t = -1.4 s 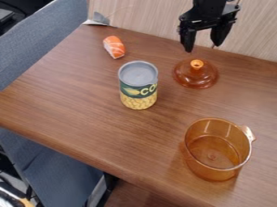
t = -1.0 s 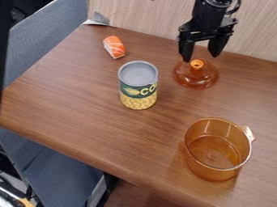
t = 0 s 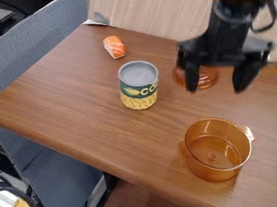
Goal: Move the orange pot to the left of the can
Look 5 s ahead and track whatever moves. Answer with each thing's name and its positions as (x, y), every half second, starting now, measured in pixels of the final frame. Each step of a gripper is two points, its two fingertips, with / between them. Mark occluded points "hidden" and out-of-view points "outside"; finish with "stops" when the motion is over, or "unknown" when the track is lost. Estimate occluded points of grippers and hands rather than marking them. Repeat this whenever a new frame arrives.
orange translucent pot: (217, 149) (217, 149) (217, 149) (215, 147) (213, 145) (211, 113) (197, 63) (162, 23) (133, 32) (110, 53) (106, 65)
black robot gripper: (192, 92)/(238, 92) (202, 138)/(251, 151) (219, 160)/(267, 177) (225, 160)/(257, 172) (231, 160)/(247, 167) (235, 126)/(245, 130) (222, 70)/(231, 71) (183, 26)/(190, 25) (152, 33)/(158, 32) (127, 52)/(134, 50) (123, 64)/(130, 62)

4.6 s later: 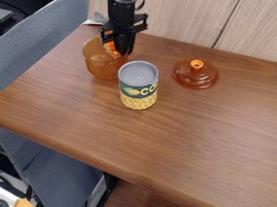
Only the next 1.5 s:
orange translucent pot: (106, 57) (106, 65) stops
black robot gripper: (122, 55)/(129, 54) (123, 64)/(132, 62) (122, 62)/(139, 58) (122, 60)/(146, 54)

